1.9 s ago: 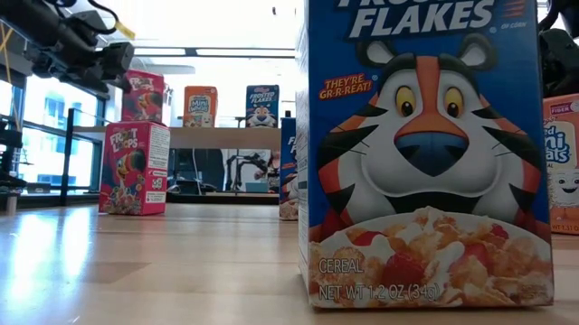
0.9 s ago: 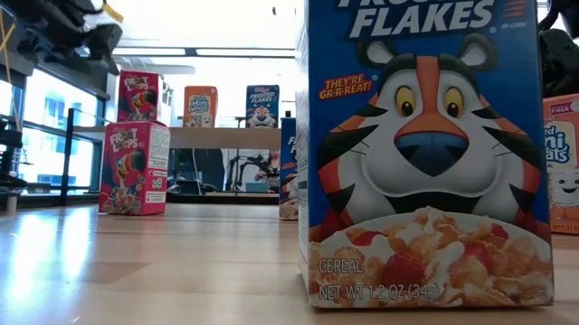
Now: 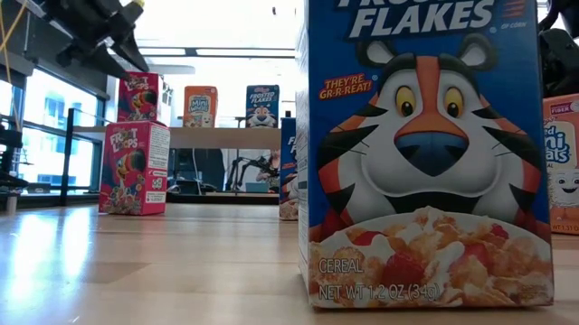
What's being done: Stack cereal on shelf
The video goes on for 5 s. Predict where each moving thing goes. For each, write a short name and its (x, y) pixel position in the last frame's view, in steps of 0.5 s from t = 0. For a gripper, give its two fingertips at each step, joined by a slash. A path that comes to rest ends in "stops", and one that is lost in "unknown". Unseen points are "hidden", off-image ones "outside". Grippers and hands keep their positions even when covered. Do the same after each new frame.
pink Froot Loops box: (141, 99) (141, 99) (141, 99) (141, 99) (142, 99) (146, 100) (150, 102) (153, 104) stops
robot's left gripper: (134, 81)/(149, 74) (135, 96)/(145, 95) (133, 107)/(140, 107) (130, 112)/(136, 113) (129, 114)/(135, 115) (133, 118)/(138, 119) (136, 123)/(141, 124) (144, 122)/(149, 123) (141, 123)/(146, 124) (146, 121)/(151, 122) (150, 117)/(155, 117)

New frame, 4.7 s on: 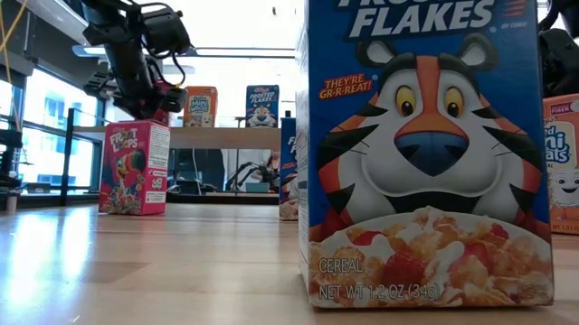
blue Frosted Flakes box: (305, 169) (305, 169) (305, 169) (305, 169) (305, 169) (305, 169) (305, 169) (305, 169) (303, 169) (290, 153) (264, 106)
robot's left gripper: (147, 123)/(152, 124) (154, 104)/(159, 104) (199, 43)/(202, 41) (227, 5)/(229, 1) (265, 23)/(267, 20) (292, 52)/(295, 50) (300, 86)/(308, 80) (303, 121)/(314, 116) (304, 142)/(313, 139) (303, 139)/(307, 137) (265, 79)/(266, 76)

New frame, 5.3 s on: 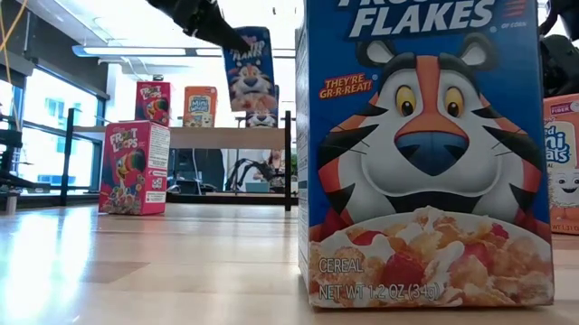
blue Frosted Flakes box: (250, 70) (250, 60) (256, 75) (259, 90) (259, 96) (259, 99) stops
robot's left gripper: (249, 49)/(249, 48) (247, 37)/(247, 40) (256, 61)/(256, 62) (260, 75)/(259, 76) (258, 84)/(257, 83) (260, 88)/(259, 87) (260, 87)/(259, 86) (261, 85)/(260, 85) (255, 76)/(255, 75) (233, 60)/(234, 61) (212, 61)/(212, 66)

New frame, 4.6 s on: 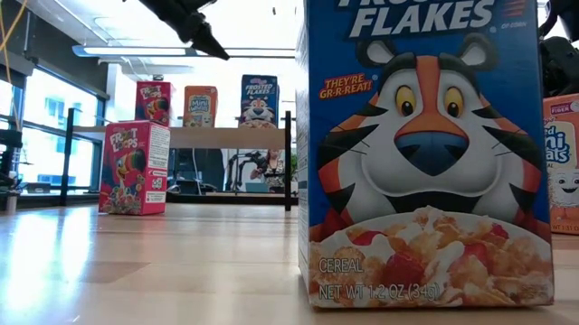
orange Mini-Wheats box: (200, 107) (200, 107) (200, 107) (200, 107) (200, 107) (201, 107) (202, 107) (203, 107) (208, 105) stops
robot's left gripper: (227, 58)/(227, 60) (210, 62)/(210, 67) (203, 62)/(204, 64) (208, 75)/(205, 74) (208, 89)/(205, 88) (208, 96)/(204, 94) (207, 96)/(205, 95) (209, 95)/(207, 94) (215, 93)/(214, 92) stops

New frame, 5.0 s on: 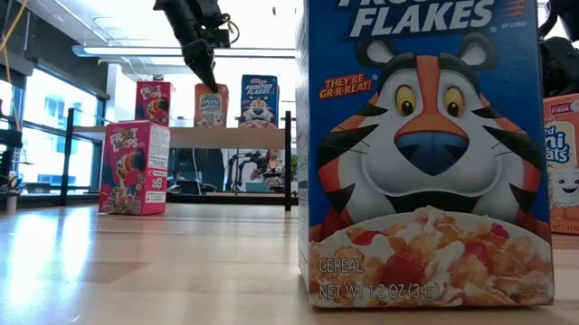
robot's left gripper: (216, 94)/(215, 93) (216, 94)/(215, 93) (214, 87)/(212, 86) (209, 61)/(209, 58) (231, 34)/(229, 21) outside outside outside outside stops
robot's right gripper: (463, 124)/(454, 139) (463, 124)/(454, 139) (463, 124)/(454, 139) (463, 124)/(454, 139) (463, 124)/(454, 139) (464, 124)/(454, 139) (463, 124)/(454, 139) (462, 122)/(453, 137) (453, 90)/(444, 112) (451, 16)/(438, 47) (460, 8)/(454, 43)

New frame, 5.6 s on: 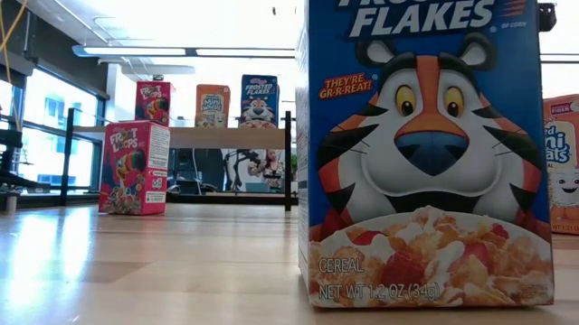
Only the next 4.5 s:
robot's right gripper: (474, 37)/(488, 65) (512, 79)/(533, 90) (522, 116)/(547, 119) (530, 144)/(557, 145) (539, 148)/(558, 148) (542, 148)/(556, 148) (527, 114)/(539, 116) (504, 83)/(515, 87) (468, 51)/(478, 60) (410, 34)/(416, 43)

